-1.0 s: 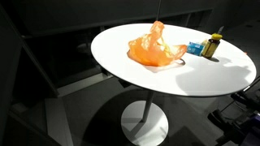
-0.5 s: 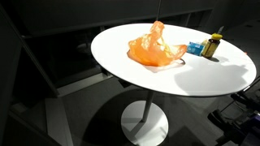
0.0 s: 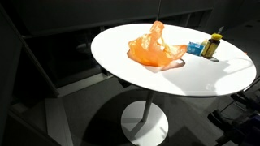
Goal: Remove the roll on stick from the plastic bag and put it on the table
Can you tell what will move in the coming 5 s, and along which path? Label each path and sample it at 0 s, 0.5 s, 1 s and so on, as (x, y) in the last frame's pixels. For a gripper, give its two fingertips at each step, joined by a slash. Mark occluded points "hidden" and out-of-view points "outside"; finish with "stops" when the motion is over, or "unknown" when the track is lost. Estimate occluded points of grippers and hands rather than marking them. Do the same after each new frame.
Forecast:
gripper: outside outside (258, 2)/(249, 6) (248, 7)/(237, 11) (216, 20)/(206, 22) (192, 29)/(186, 32) (179, 35)/(176, 40) (178, 36)/(175, 41) (171, 40)/(168, 46) (164, 43)/(160, 49) (159, 46)/(155, 52)

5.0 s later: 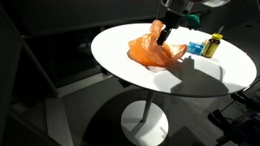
orange plastic bag: (155, 48) (154, 48) (153, 48) (152, 48) (152, 48) (155, 46) (159, 42) (162, 42) stops
white roll-on stick: hidden hidden hidden hidden hidden (162, 37) (176, 34) (190, 39) (203, 44) (208, 50) (207, 55)
gripper: (159, 46)/(155, 52) (156, 48)/(152, 53) (154, 50)/(151, 53) (154, 48)/(151, 50) (157, 45)/(155, 47) (166, 36)/(164, 38) (181, 34)/(179, 36) (196, 40)/(195, 41) (211, 45)/(210, 47) (213, 52)/(212, 54) (214, 56)/(211, 60)

